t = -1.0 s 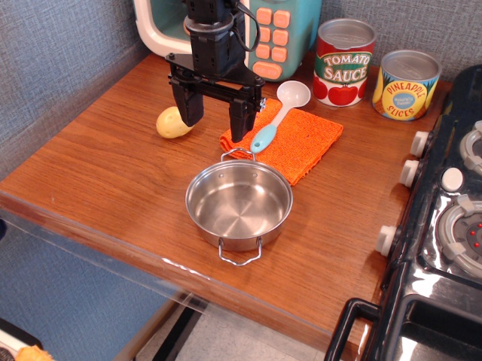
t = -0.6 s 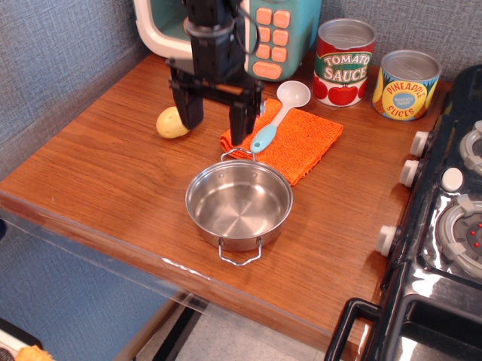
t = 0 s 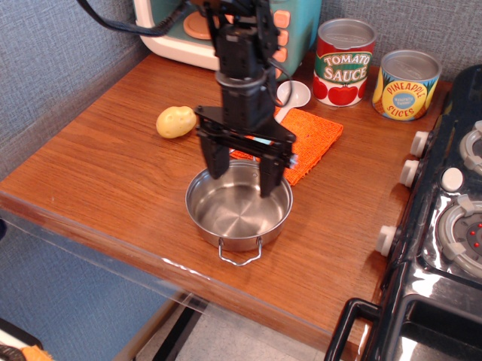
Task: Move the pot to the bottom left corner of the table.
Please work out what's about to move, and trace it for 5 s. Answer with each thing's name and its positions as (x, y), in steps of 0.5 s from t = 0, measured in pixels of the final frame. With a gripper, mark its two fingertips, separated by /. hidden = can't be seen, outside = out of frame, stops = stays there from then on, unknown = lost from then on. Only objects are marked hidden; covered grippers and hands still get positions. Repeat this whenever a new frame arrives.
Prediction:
steel pot with two handles: (240, 205) (240, 205) (240, 205) (231, 200) (221, 197) (166, 166) (111, 135) (77, 148) (62, 159) (67, 161) (72, 162)
black robot gripper: (217, 176)/(267, 195) (225, 197)/(274, 221) (233, 217)/(281, 247) (245, 224)/(271, 240) (249, 229)/(261, 237) (196, 185)/(207, 191) (143, 141)/(154, 144) (109, 158)/(120, 161) (97, 176)/(109, 180) (98, 165)/(127, 177) (99, 155)/(145, 174)

